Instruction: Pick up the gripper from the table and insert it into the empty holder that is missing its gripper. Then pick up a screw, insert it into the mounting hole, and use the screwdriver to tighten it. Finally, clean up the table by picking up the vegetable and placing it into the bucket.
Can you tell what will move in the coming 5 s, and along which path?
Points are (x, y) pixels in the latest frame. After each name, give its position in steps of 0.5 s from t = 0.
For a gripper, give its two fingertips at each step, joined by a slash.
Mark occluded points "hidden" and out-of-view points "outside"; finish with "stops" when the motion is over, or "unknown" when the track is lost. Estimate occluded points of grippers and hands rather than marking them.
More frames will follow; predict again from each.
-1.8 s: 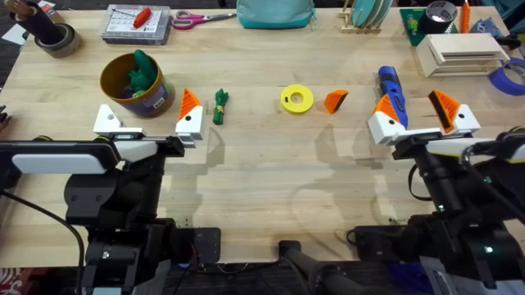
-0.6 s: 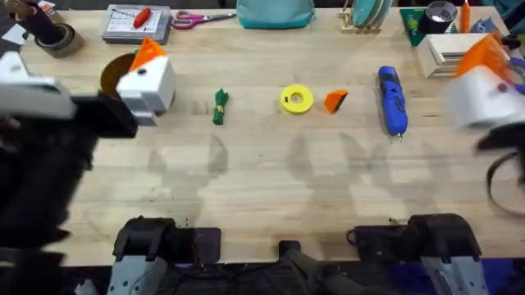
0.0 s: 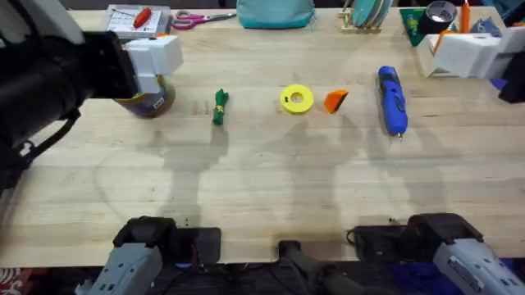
left gripper: (45, 41)/(164, 34) (96, 67)/(190, 65) (143, 85)/(216, 87) (174, 94)/(234, 99) (190, 102)/(234, 108) (200, 102)/(224, 111) (204, 85)/(221, 94) (190, 63)/(206, 70) (171, 56)/(187, 61) (153, 56)/(201, 59) (136, 52)/(219, 55)
right gripper: (443, 34)/(463, 49) (429, 64)/(451, 74) (421, 83)/(444, 89) stops

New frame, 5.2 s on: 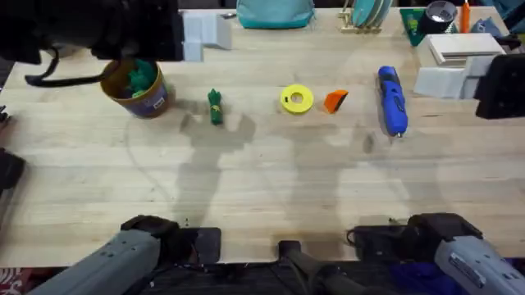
left gripper: (134, 46)/(219, 48) (116, 12)/(206, 9) (95, 33)/(194, 16) (116, 64)/(207, 61) (157, 81)/(239, 105) (185, 96)/(256, 137) (209, 111)/(268, 166) (214, 114)/(270, 172) stops

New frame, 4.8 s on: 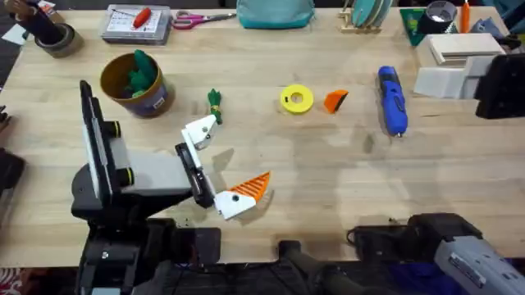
orange gripper finger piece: (336, 101) (336, 101) (336, 101) (336, 101) (336, 101) (336, 101) (336, 101) (337, 98) (340, 92) (343, 85) (335, 72)
right gripper: (422, 84)/(445, 90) (420, 90)/(444, 95) (392, 88)/(422, 92) (348, 88)/(381, 87) (337, 95)/(372, 90) (328, 100)/(364, 92) (325, 104)/(360, 93) (328, 104)/(356, 95) (334, 96)/(353, 90) (339, 88)/(350, 85) (334, 73)/(339, 74)

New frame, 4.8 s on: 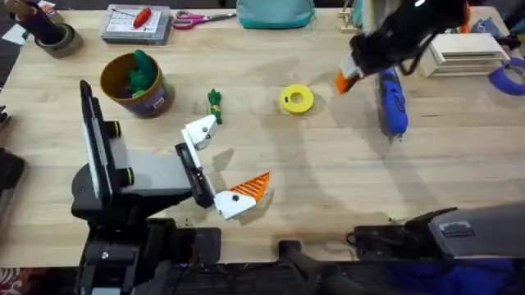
orange gripper finger piece: (345, 81) (322, 59) (299, 37) (280, 40) (264, 60) (249, 79) (240, 100) (239, 113) (243, 120) (247, 125) (241, 128)
right gripper: (343, 83)/(349, 82) (321, 60)/(326, 61) (298, 36)/(303, 41) (282, 38)/(286, 44) (270, 57)/(273, 64) (258, 75)/(261, 83) (249, 95)/(253, 101) (249, 106)/(253, 112) (253, 113)/(256, 120) (256, 119)/(259, 126) (251, 123)/(254, 130)

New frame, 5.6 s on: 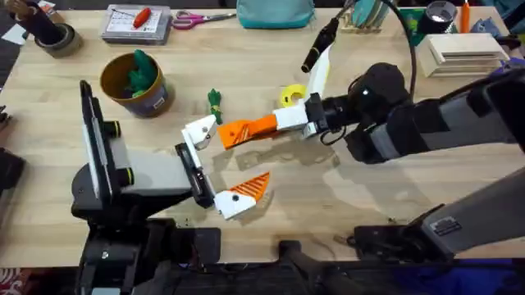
orange gripper finger piece: (237, 133) (235, 132) (234, 131) (234, 131) (233, 132) (231, 133) (231, 134) (229, 134) (227, 135) (225, 135) (222, 134)
right gripper: (247, 128)/(250, 134) (245, 126)/(248, 133) (244, 125)/(247, 133) (244, 125)/(247, 133) (243, 126)/(246, 133) (241, 127)/(244, 135) (241, 128)/(244, 135) (239, 128)/(243, 136) (237, 128)/(240, 137) (234, 128)/(238, 137) (231, 128)/(235, 136)

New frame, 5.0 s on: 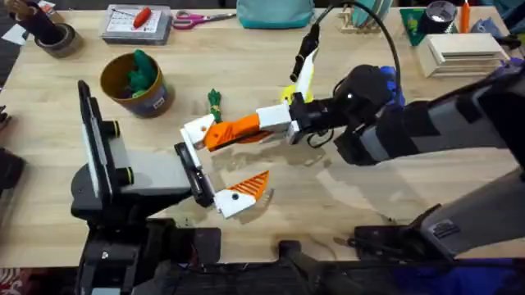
orange gripper finger piece: (222, 134) (216, 131) (215, 129) (216, 131) (216, 130) (215, 129) (213, 128) (213, 129) (214, 129) stops
right gripper: (231, 128)/(235, 136) (221, 124)/(225, 134) (219, 122)/(223, 133) (220, 123)/(224, 133) (221, 122)/(225, 132) (221, 121)/(225, 132) (218, 120)/(222, 131) (217, 120)/(221, 132) (217, 120)/(224, 132) (217, 117)/(231, 130) (220, 112)/(240, 129)

